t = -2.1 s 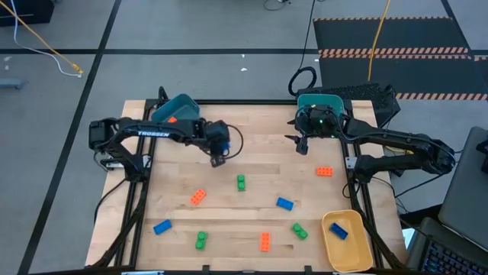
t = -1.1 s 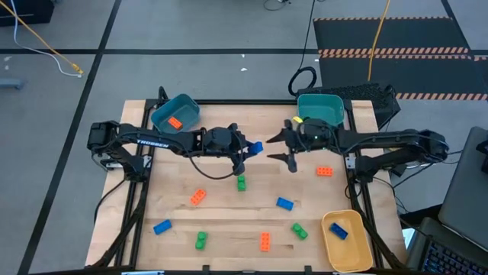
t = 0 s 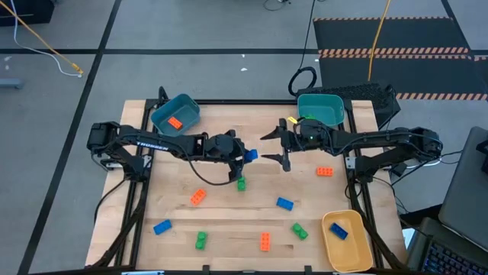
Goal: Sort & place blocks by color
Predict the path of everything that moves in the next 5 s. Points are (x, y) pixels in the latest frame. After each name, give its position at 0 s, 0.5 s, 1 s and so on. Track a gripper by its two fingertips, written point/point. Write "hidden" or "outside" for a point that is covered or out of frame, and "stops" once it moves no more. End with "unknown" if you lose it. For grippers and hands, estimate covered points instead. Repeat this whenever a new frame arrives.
blue block: (251, 155) (251, 155) (251, 156) (252, 156) (254, 157) (275, 163) (305, 193) (329, 217) (332, 232) (336, 247) (339, 256)
robot's left gripper: (250, 154)/(251, 161) (251, 153)/(252, 160) (251, 154)/(252, 161) (251, 154)/(252, 162) (248, 152)/(249, 162) (244, 145)/(246, 158) (245, 144)/(247, 157) (245, 147)/(247, 160) (246, 141)/(248, 154) (249, 141)/(251, 155) (255, 136)/(257, 149)
robot's right gripper: (261, 155)/(260, 139) (255, 163)/(254, 147) (251, 163)/(250, 147) (252, 158)/(252, 148) (255, 160)/(255, 153) (278, 166)/(277, 159) (307, 194)/(305, 189) (330, 218)/(330, 214) (343, 231)/(345, 227) (344, 234)/(350, 224) (340, 227)/(344, 217)

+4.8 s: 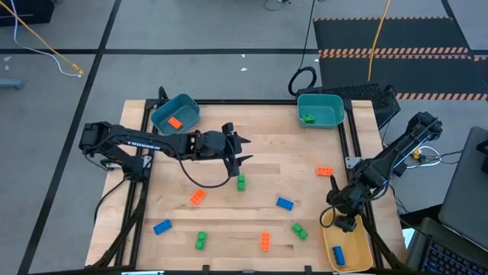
orange block: (325, 171) (325, 171) (325, 171) (325, 171) (329, 173) (329, 173) (314, 170) (300, 167) (286, 163) (278, 159) (270, 155)
robot's left gripper: (251, 142)/(253, 155) (255, 143)/(256, 156) (256, 152)/(257, 164) (254, 154)/(255, 167) (252, 156)/(252, 168) (252, 158)/(253, 170) (252, 158)/(253, 170) (253, 157)/(254, 169) (253, 154)/(254, 166) (259, 151)/(260, 164) (264, 146)/(266, 159)
robot's right gripper: (345, 232)/(349, 221) (323, 212)/(325, 201) (314, 177)/(317, 164) (320, 174)/(323, 161) (322, 176)/(325, 164) (328, 177)/(333, 165) (328, 176)/(331, 170) (324, 176)/(325, 173) (283, 168)/(284, 164) (265, 156)/(265, 151) (265, 156)/(265, 152)

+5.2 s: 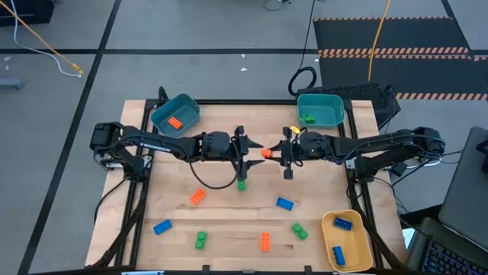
orange block: (267, 153) (266, 153) (265, 154) (265, 155) (266, 155) (266, 155) (265, 155) (253, 141) (236, 129) hidden hidden
robot's left gripper: (263, 148)/(264, 161) (263, 145)/(264, 159) (263, 147)/(265, 160) (268, 153)/(269, 161) (267, 149)/(269, 161) (267, 151)/(269, 160) (268, 154)/(268, 159) (257, 139)/(259, 143) (236, 126)/(239, 130) (203, 110)/(207, 113) (181, 103)/(186, 106)
robot's right gripper: (264, 156)/(264, 152) (263, 158)/(263, 153) (263, 158)/(262, 154) (263, 158)/(263, 154) (264, 159)/(264, 154) (264, 159)/(264, 154) (264, 159)/(264, 155) (265, 157)/(267, 142) (269, 149)/(273, 134) stops

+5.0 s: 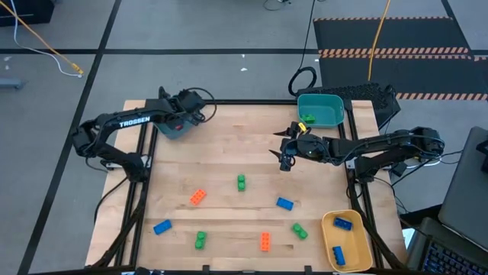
robot's left gripper: (181, 103)/(186, 106) (177, 102)/(188, 109) (214, 131)/(221, 141) (199, 174)/(207, 185) (194, 192)/(203, 203) (194, 193)/(203, 203) (196, 194)/(203, 203) (198, 195)/(202, 200) (198, 153)/(201, 158) (177, 119)/(182, 123) (170, 106)/(185, 115)
robot's right gripper: (269, 149)/(273, 134) (269, 149)/(273, 134) (271, 149)/(275, 134) (279, 145)/(284, 130) (282, 139)/(287, 124) (281, 136)/(287, 121) (281, 138)/(287, 123) (282, 144)/(287, 129) (282, 145)/(288, 130) (282, 130)/(288, 115) (283, 125)/(290, 111)

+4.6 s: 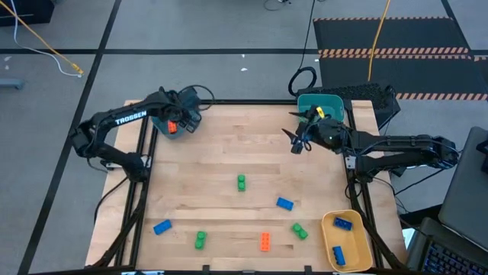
robot's left gripper: (178, 115)/(184, 120) (174, 110)/(189, 118) (211, 130)/(219, 140) (225, 151)/(232, 162) (233, 164)/(237, 175) (235, 160)/(240, 172) (235, 160)/(240, 172) (236, 164)/(240, 176) (233, 164)/(238, 176) (235, 173)/(238, 186) (237, 172)/(244, 182)
robot's right gripper: (282, 127)/(289, 113) (283, 125)/(290, 111) (280, 131)/(286, 117) (275, 141)/(280, 127) (264, 152)/(266, 138) (263, 152)/(266, 138) (263, 153)/(265, 139) (263, 156)/(264, 142) (269, 170)/(267, 155) stops

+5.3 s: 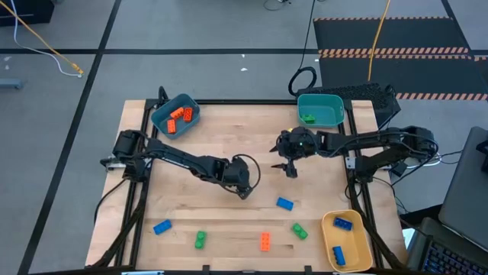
robot's left gripper: (239, 176)/(247, 184) (241, 180)/(249, 190) (240, 182)/(248, 191) (240, 183)/(248, 192) (238, 185)/(246, 195) (238, 175)/(242, 187) (243, 169)/(240, 181) (249, 174)/(245, 186) (252, 171)/(248, 184) (252, 177)/(247, 189) (250, 179)/(248, 186)

